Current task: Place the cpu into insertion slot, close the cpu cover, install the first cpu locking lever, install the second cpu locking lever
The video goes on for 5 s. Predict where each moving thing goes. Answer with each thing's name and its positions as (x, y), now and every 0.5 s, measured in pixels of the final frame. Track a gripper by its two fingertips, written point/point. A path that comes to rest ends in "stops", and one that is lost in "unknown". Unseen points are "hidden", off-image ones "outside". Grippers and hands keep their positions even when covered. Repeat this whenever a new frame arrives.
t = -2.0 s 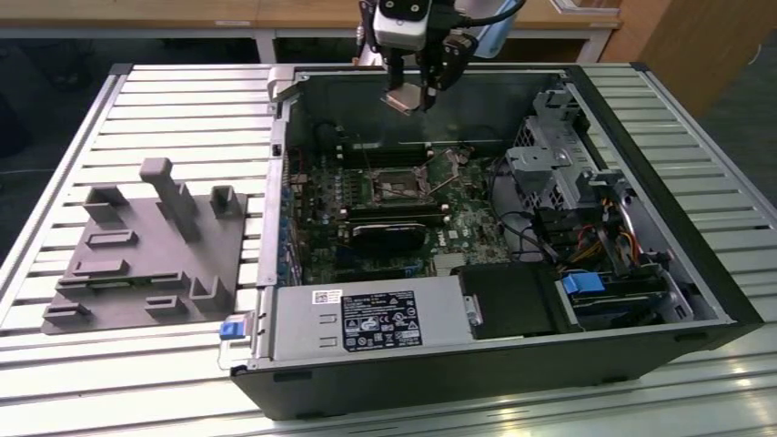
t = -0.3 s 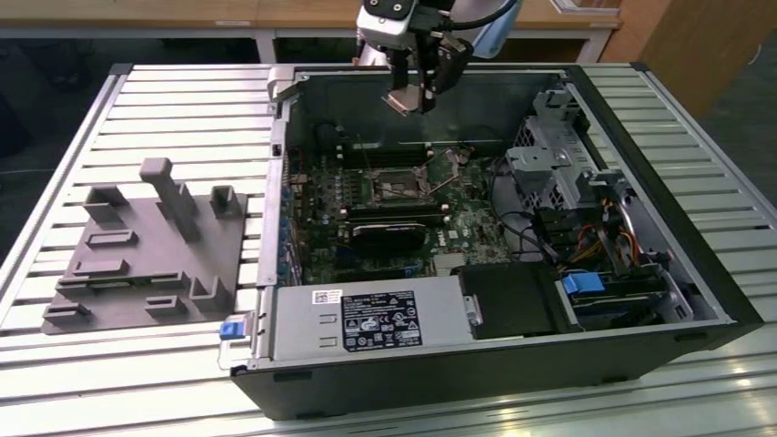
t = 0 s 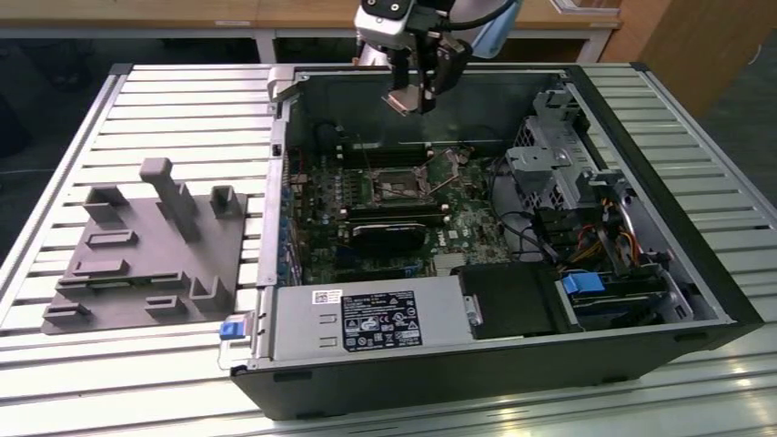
gripper: (423, 125)/(401, 106) (423, 126)/(402, 106) (422, 127)/(403, 106) (422, 128)/(404, 107) (421, 129)/(406, 107) (421, 131)/(407, 108) (420, 132)/(409, 109) (419, 134)/(409, 111) (419, 138)/(409, 115) stops

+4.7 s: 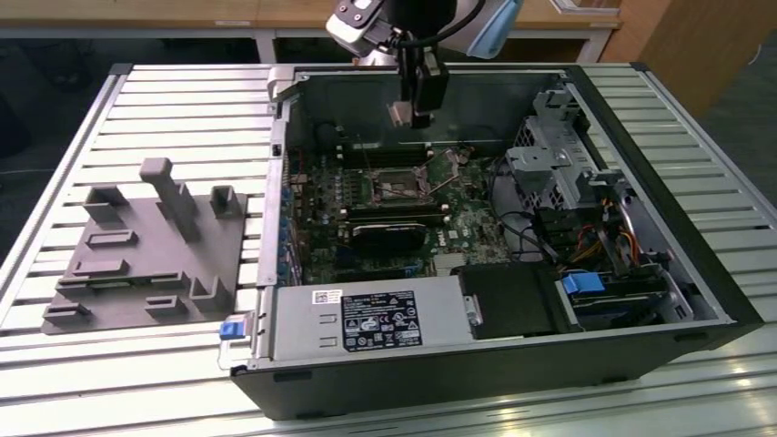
silver CPU chip: (407, 112) (407, 113) (407, 115) (407, 117) (407, 119) (407, 121) (407, 124) (406, 128) (406, 129) stops
gripper: (418, 141)/(409, 117) (418, 142)/(409, 119) (418, 143)/(409, 120) (418, 145)/(409, 121) (418, 146)/(409, 123) (419, 147)/(410, 124) (417, 151)/(410, 128) (417, 155)/(409, 131) (416, 155)/(409, 132) stops

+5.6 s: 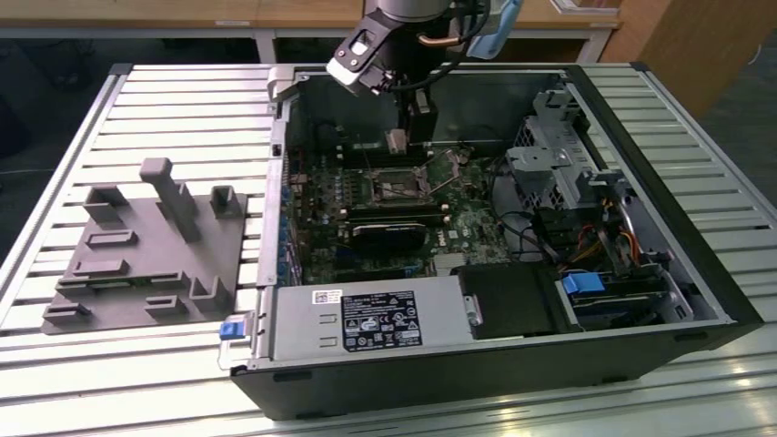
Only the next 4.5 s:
silver CPU chip: (403, 141) (403, 144) (403, 147) (403, 149) (402, 153) (402, 155) stops
gripper: (413, 165)/(406, 142) (413, 169)/(406, 146) (413, 171)/(406, 148) (412, 173)/(406, 151) (412, 176)/(406, 153) (411, 180)/(406, 157) stops

